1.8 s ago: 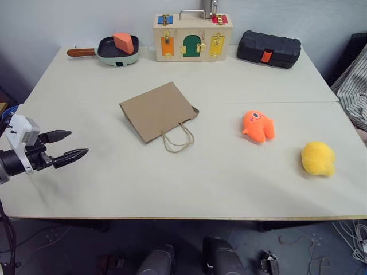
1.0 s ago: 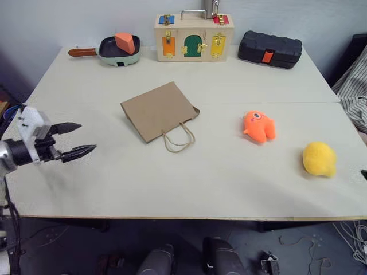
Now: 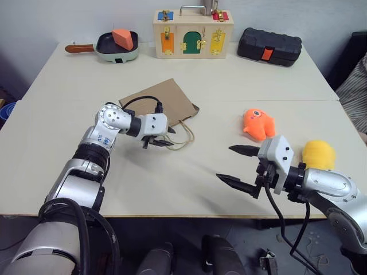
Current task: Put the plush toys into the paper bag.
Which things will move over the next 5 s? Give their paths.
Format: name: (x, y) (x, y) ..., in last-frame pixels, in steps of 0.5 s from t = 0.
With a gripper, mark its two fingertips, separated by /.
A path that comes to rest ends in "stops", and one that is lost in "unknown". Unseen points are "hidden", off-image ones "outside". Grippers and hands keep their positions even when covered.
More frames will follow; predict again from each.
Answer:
brown paper bag: (159, 112) (159, 112) (172, 120) (185, 128) (198, 139) (192, 146) (188, 150) (187, 148) (189, 146) (195, 141) (199, 136)
orange plush toy: (259, 126) (259, 126) (256, 124) (254, 122) (254, 122) (252, 121) (251, 121) (251, 121) (251, 121) (252, 121) (253, 122)
yellow plush toy: (318, 159) (318, 159) (316, 156) (314, 153) stops
left gripper: (176, 132)/(174, 144) (179, 137)/(177, 149) (190, 132)/(189, 138) (204, 126)/(204, 129) (222, 117)/(222, 120) (228, 114)/(228, 117) (227, 110)/(227, 113) (227, 95)/(227, 98) (226, 87)/(226, 90) (221, 91)/(221, 94) (216, 96)/(216, 99)
right gripper: (228, 148)/(216, 174) (229, 146)/(215, 172) (227, 139)/(216, 158) (220, 136)/(213, 145) (203, 144)/(202, 146) (186, 143)/(185, 147) (173, 148)/(172, 153) (170, 149)/(169, 157) (172, 147)/(171, 155) (192, 142)/(190, 149) (232, 128)/(226, 138)

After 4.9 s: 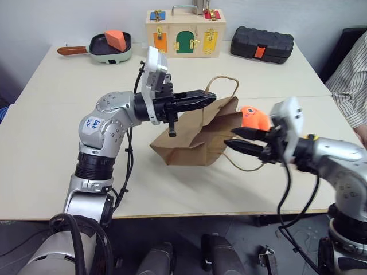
brown paper bag: (200, 136) (197, 136) (197, 137) (197, 138) (197, 137) (189, 136) (194, 137) (199, 138) (199, 138) (193, 137) (184, 132)
orange plush toy: (254, 122) (251, 121) (261, 110) (266, 106) (217, 142) (201, 138) (200, 141) (201, 145) (199, 146) (196, 145) (190, 139)
yellow plush toy: (313, 152) (313, 152) (313, 152) (313, 152) hidden (314, 153) (316, 155) (312, 152) (306, 145) (252, 139) (207, 130)
right gripper: (231, 131)/(224, 141) (240, 119)/(235, 127) (260, 106)/(257, 111) (272, 102)/(269, 105) (222, 135)/(219, 141) (201, 126)/(195, 139) (259, 129)/(242, 145) (303, 142)/(291, 151) (305, 146)/(303, 149) (256, 137)/(251, 143) (209, 123)/(203, 133)

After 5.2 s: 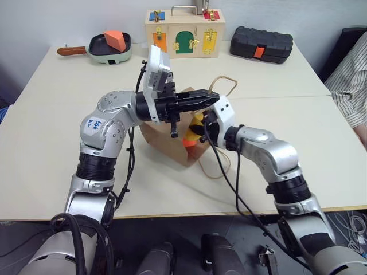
brown paper bag: (178, 128) (174, 136) (178, 135) (181, 136) (206, 120) (206, 126) (210, 125) (213, 124) (217, 123) (222, 119) (226, 118)
orange plush toy: (186, 133) (185, 137) (186, 139) (189, 139) (212, 128) (212, 129) (214, 129) (215, 128) (217, 127) (218, 124) hidden
yellow plush toy: (198, 125) (195, 131) (198, 133) (199, 135) (212, 112) (209, 115) (210, 116) (211, 118) (214, 119) (218, 113) (225, 110)
left gripper: (220, 95)/(220, 98) (217, 95)/(217, 98) (214, 94)/(214, 97) (214, 94)/(214, 97) (210, 85)/(211, 88) (213, 85)/(214, 88) (208, 100)/(213, 111) (203, 115)/(211, 134) (204, 129)/(215, 154) (202, 123)/(213, 138) (208, 122)/(211, 127)
right gripper: (195, 116)/(189, 127) (201, 113)/(188, 135) (239, 148)/(221, 158) (220, 158)/(219, 160) (255, 86)/(254, 88) (243, 97)/(243, 99) (234, 114)/(233, 116) (225, 130)/(224, 133) (214, 146)/(213, 148) (210, 145)/(209, 147) (221, 149)/(220, 151)

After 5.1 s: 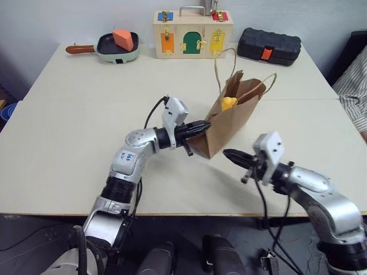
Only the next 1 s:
brown paper bag: (227, 117) (224, 140) (217, 136)
yellow plush toy: (227, 109) (225, 133) (214, 132)
left gripper: (209, 123)/(211, 125) (194, 135)/(194, 137) (170, 130)/(170, 140)
right gripper: (224, 150)/(223, 152) (315, 161)/(302, 194) (303, 132)/(290, 162)

